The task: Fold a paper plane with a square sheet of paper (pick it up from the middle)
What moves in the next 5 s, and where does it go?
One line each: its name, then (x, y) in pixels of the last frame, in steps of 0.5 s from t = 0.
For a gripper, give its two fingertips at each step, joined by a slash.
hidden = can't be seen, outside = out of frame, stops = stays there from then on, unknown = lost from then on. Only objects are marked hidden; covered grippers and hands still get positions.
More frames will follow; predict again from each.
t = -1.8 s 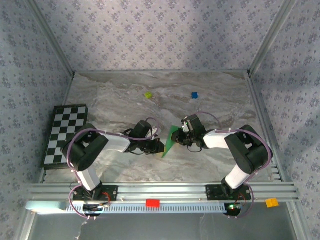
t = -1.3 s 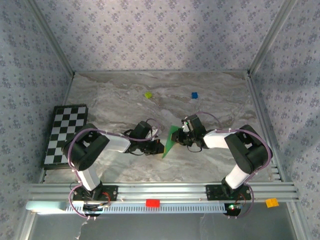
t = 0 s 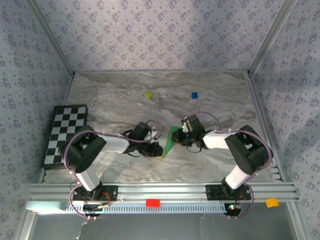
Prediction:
robot's left gripper: (163, 155)/(163, 155) (161, 147)/(162, 147) (169, 146)/(169, 146) (170, 151)/(170, 151) (163, 157)/(164, 157) (166, 146)/(166, 146) stops
robot's right gripper: (172, 139)/(173, 140) (172, 139)/(173, 140) (172, 139)/(173, 140) (172, 139)/(173, 140) (171, 139)/(173, 140) (171, 139)/(173, 140) (171, 139)/(173, 140) (176, 133)/(178, 134) (172, 137)/(174, 137) (178, 128)/(179, 130) (184, 118)/(186, 120)

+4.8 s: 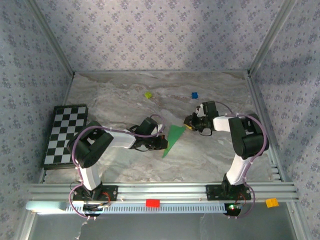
robot's left gripper: (168, 147)/(168, 147) (168, 147)/(168, 147) (168, 144)/(168, 144) (175, 143)/(175, 143) (171, 148)/(171, 148) (163, 157)/(163, 158) (157, 146)/(158, 145) (157, 145)/(159, 144) (162, 142)/(165, 142) (165, 144)/(169, 143) (169, 145)/(170, 145)
robot's right gripper: (184, 123)/(185, 124) (176, 128)/(176, 128) (178, 132)/(178, 132) (178, 132)/(178, 132) (177, 134)/(177, 134) (177, 133)/(177, 134) (174, 130)/(175, 131) (184, 137)/(187, 138) (184, 139)/(186, 141) (182, 141)/(185, 143) (180, 141)/(183, 143)

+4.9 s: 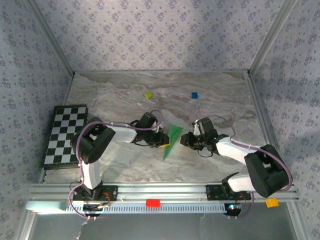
green folded paper plane: (172, 138) (163, 134) (146, 136) (147, 137) (148, 138) (150, 135) (156, 131) stops
robot's left gripper: (168, 145)/(170, 144) (164, 140)/(164, 140) (145, 139)/(145, 139) (145, 141)/(146, 141) (144, 142)/(146, 142) (146, 140)/(150, 140) (151, 134)/(157, 134) (151, 134)/(158, 134) (151, 130)/(159, 129) (120, 121)/(135, 119) (75, 130)/(93, 121)
robot's right gripper: (180, 142)/(183, 143) (182, 140)/(185, 141) (183, 139)/(186, 141) (183, 140)/(186, 141) (183, 141)/(186, 142) (182, 140)/(186, 142) (187, 136)/(190, 137) (191, 133)/(195, 135) (193, 134)/(197, 135) (213, 114)/(227, 117) (220, 118)/(234, 120)

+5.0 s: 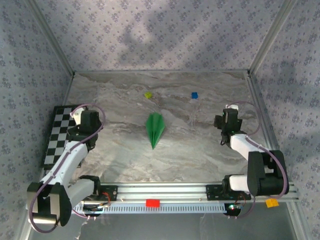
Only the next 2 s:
robot's left gripper: (75, 130)/(93, 121) (83, 124)/(100, 120) (88, 118)/(105, 116) stops
robot's right gripper: (220, 118)/(234, 120) (213, 118)/(230, 119) stops

